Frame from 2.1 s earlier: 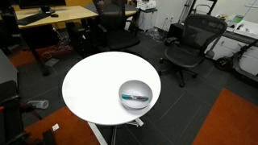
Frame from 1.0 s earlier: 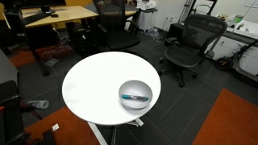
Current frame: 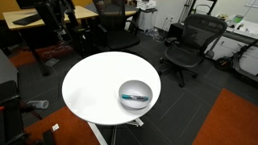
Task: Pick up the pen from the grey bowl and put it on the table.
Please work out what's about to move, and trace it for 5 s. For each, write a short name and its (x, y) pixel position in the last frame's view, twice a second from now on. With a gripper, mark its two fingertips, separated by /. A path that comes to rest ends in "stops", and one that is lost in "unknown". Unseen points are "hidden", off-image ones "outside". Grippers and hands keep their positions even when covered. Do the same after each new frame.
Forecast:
gripper: (70, 39)/(76, 26) (97, 54)/(102, 39) (115, 67)/(119, 52) (126, 76)/(128, 61) (130, 83)/(132, 69) (133, 92)/(134, 77) (134, 95)/(135, 80) (133, 96)/(135, 81) (134, 99)/(135, 84) (137, 101)/(138, 87) (140, 103)/(141, 89)

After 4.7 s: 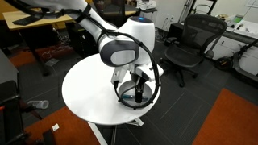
teal marker pen: (135, 98) (135, 98) (135, 98) (135, 98) (133, 92) (126, 84) (118, 78) (112, 78) (106, 78) (101, 80) (101, 88)
gripper: (139, 102)/(140, 88) (140, 104)/(140, 90) (139, 104)/(140, 97) (140, 102)/(140, 99) (139, 96)/(139, 93) (134, 86)/(134, 84) (125, 80)/(124, 78) (116, 77)/(115, 75) (110, 78)/(109, 76) (107, 80)/(106, 78) (108, 82)/(104, 77)

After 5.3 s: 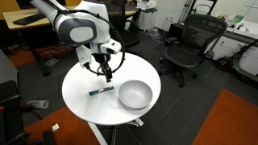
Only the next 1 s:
gripper: (109, 81)/(104, 72) (107, 76)/(103, 66) (98, 68)/(94, 58)

